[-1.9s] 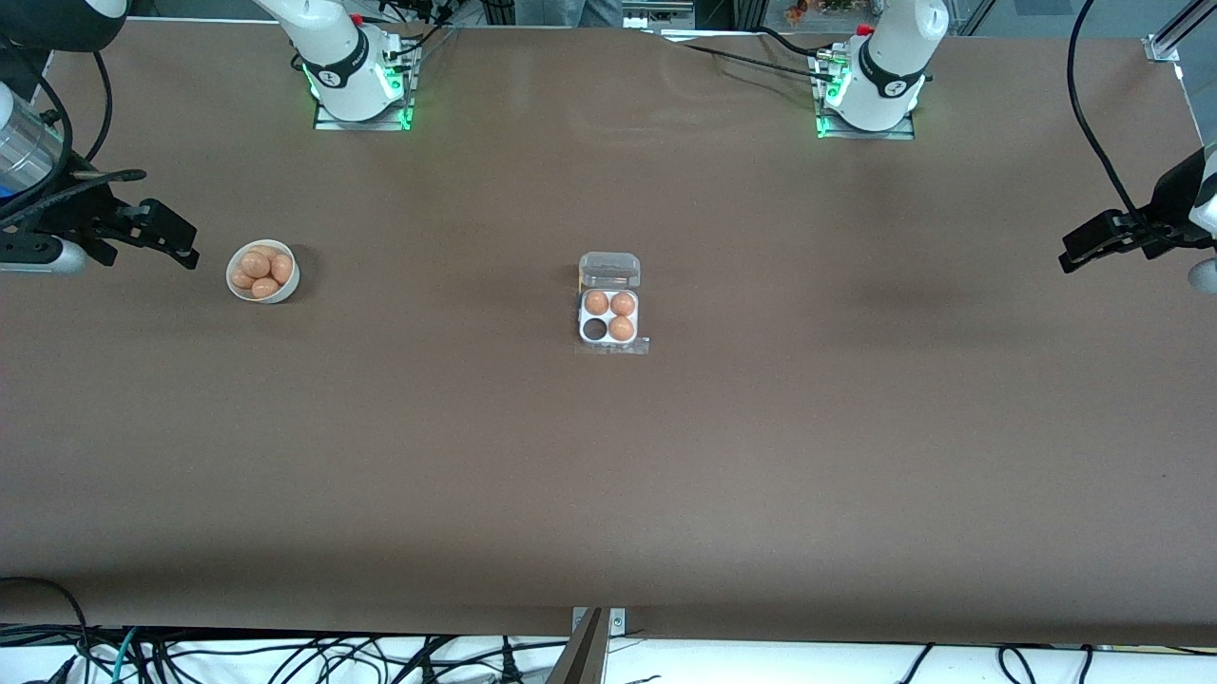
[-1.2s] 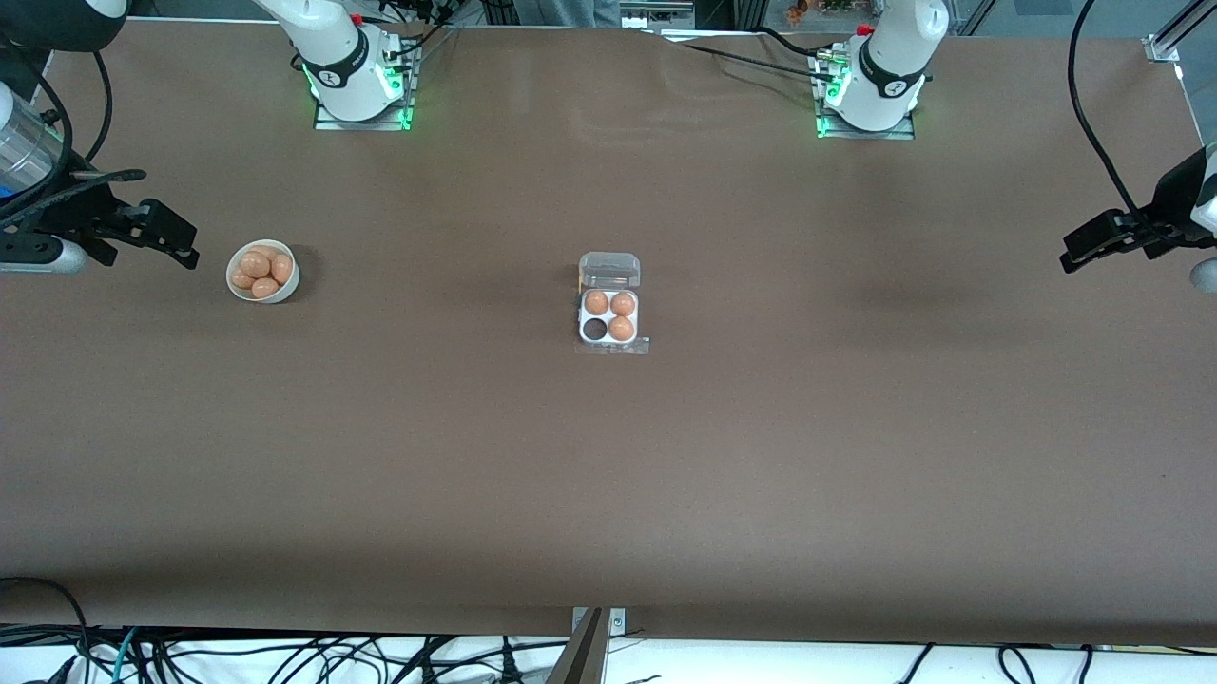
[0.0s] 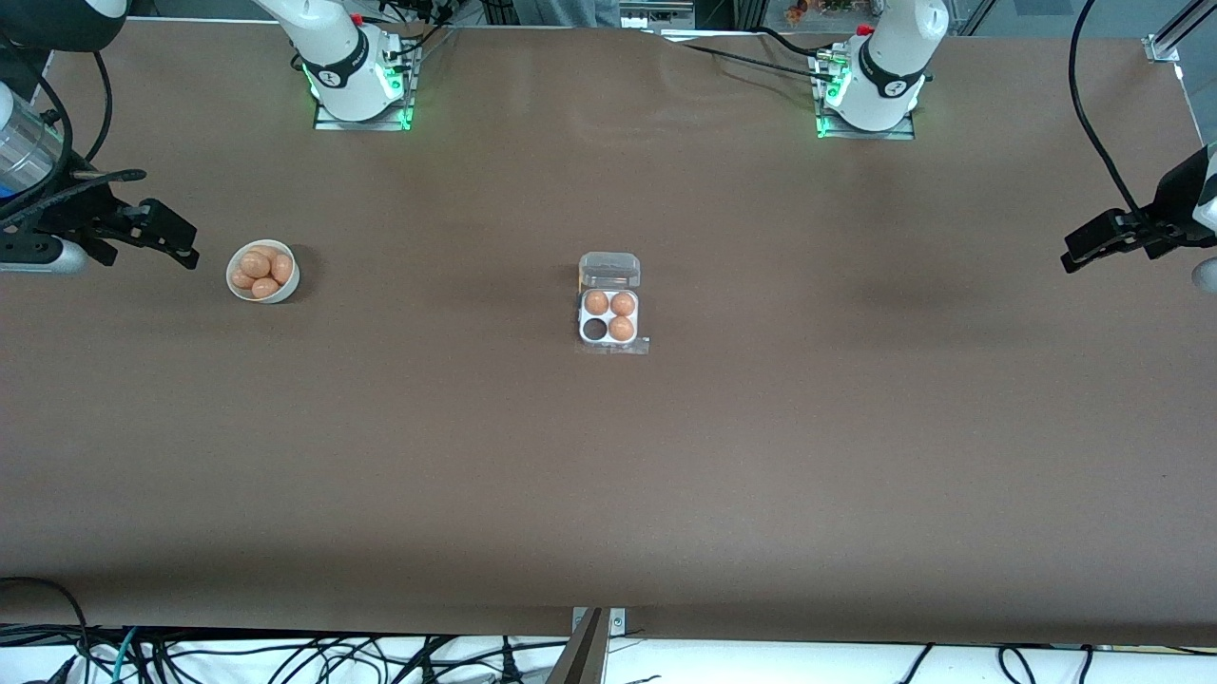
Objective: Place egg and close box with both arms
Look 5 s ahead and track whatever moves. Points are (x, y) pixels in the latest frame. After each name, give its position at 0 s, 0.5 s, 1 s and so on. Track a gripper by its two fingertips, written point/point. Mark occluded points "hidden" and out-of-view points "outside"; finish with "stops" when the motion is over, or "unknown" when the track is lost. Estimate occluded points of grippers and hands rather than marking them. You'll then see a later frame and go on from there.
robot's right gripper: (116, 259)/(191, 263) (116, 259)/(191, 263) (117, 259)/(192, 262) (163, 259)/(231, 261) (210, 290)/(268, 292) (231, 280)/(285, 280) (227, 270)/(280, 269) (223, 267)/(271, 266) (233, 268)/(267, 266) stops

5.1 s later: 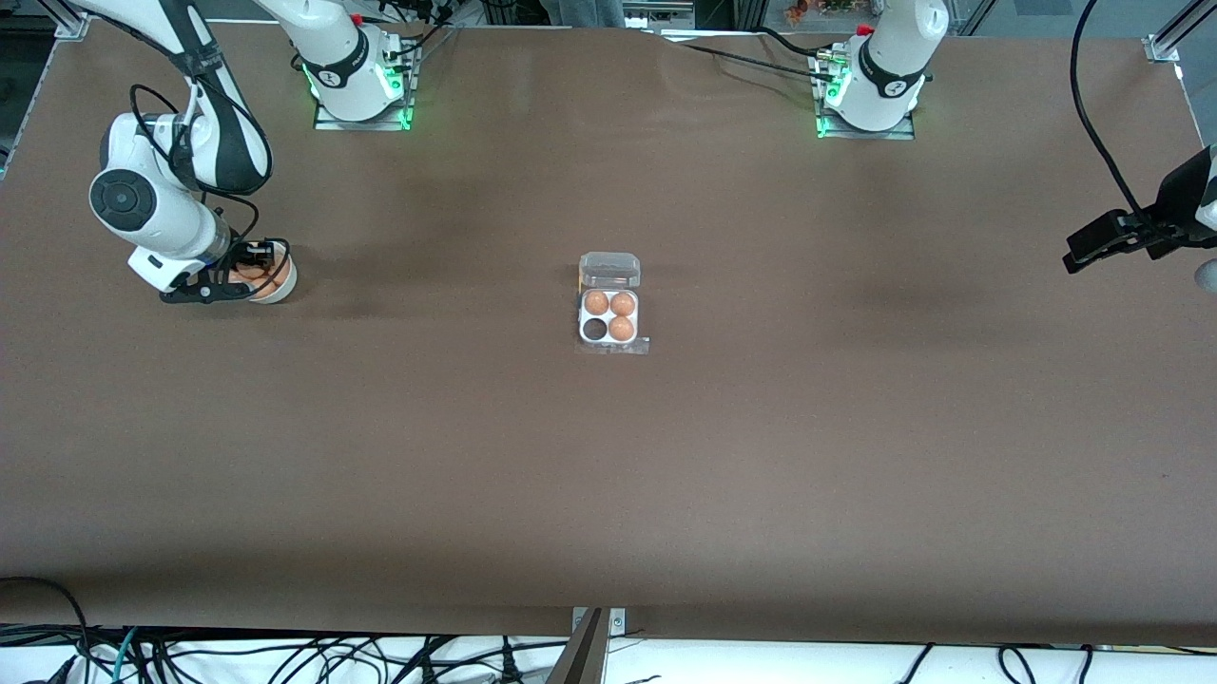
brown egg: (255, 264) (266, 260) (369, 281) (499, 299) (584, 307) (601, 308) hidden hidden hidden hidden (595, 327)
robot's left gripper: (1070, 265)/(1146, 252) (1070, 265)/(1146, 252) (1070, 265)/(1146, 252) (1068, 267)/(1145, 253) (1067, 268)/(1143, 254) (1047, 267)/(1124, 256) (1002, 266)/(1075, 261) (930, 271)/(999, 272) (883, 269)/(949, 274) (784, 260)/(839, 264) (730, 239)/(743, 239)
robot's right gripper: (237, 267)/(263, 265) (243, 266)/(271, 265) (343, 286)/(371, 288) (465, 300)/(491, 305) (556, 298)/(581, 305) (577, 304)/(601, 312) (587, 318)/(611, 325) (587, 318)/(611, 326) (575, 314)/(620, 328) (566, 330)/(614, 346) (505, 360)/(555, 377)

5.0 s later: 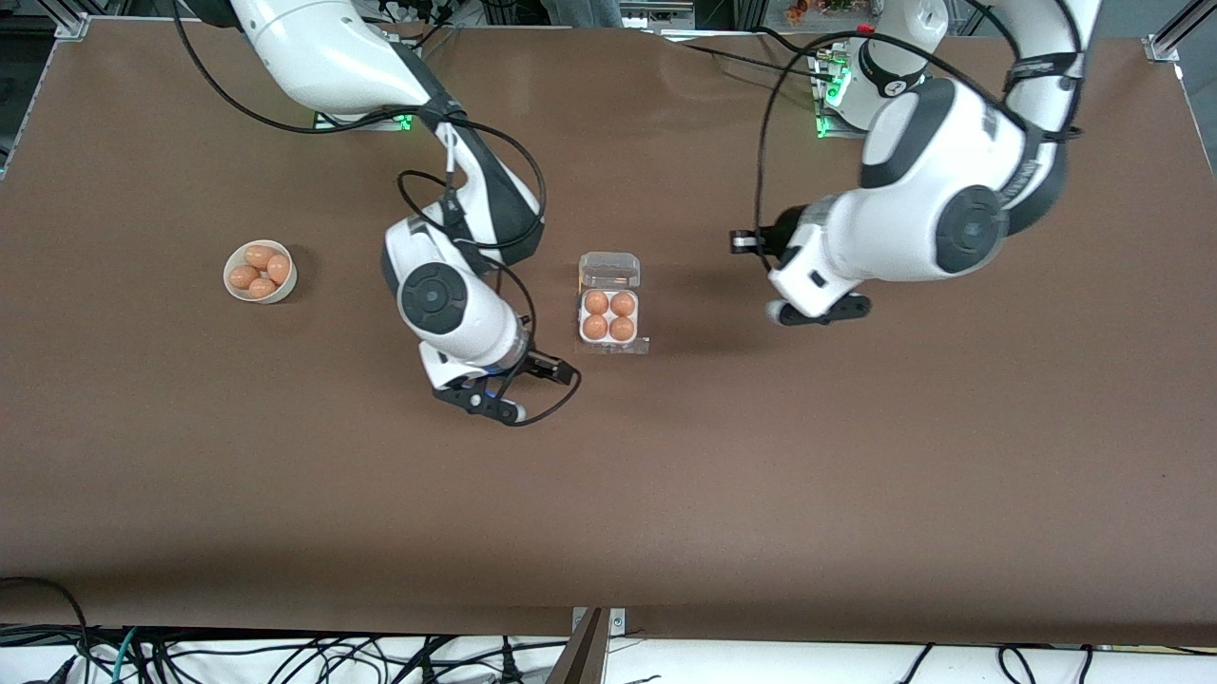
clear plastic egg box lid: (608, 270) (608, 270) (608, 270) (608, 270) (608, 275) (608, 287) (608, 299) (608, 310) stops
robot's left gripper: (735, 243)/(750, 242) (671, 209)/(672, 209) (630, 196)/(630, 196) (609, 213)/(610, 213) (610, 234)/(611, 234) (621, 263)/(622, 263) (653, 289)/(656, 289) (788, 342)/(831, 335) (898, 377)/(965, 365) (1038, 386)/(1109, 371) (1048, 334)/(1118, 323)
robot's right gripper: (509, 360)/(559, 377) (408, 365)/(464, 376) (246, 317)/(309, 320) (135, 239)/(207, 247) (90, 224)/(165, 233) (90, 235)/(164, 243) (96, 243)/(170, 251) stops

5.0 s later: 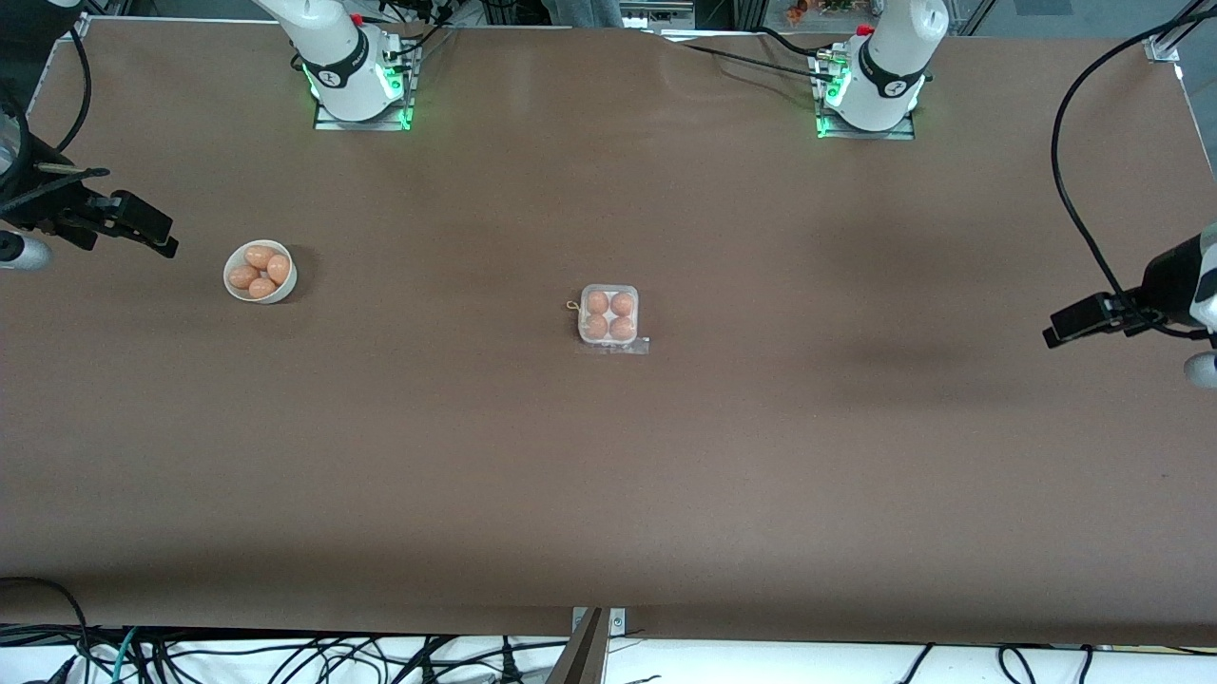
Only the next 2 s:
robot's left gripper: (1048, 338)/(1120, 327) (1038, 324)/(1112, 314) (1035, 326)/(1106, 316) (1044, 311)/(1113, 300) (1051, 297)/(1122, 287)

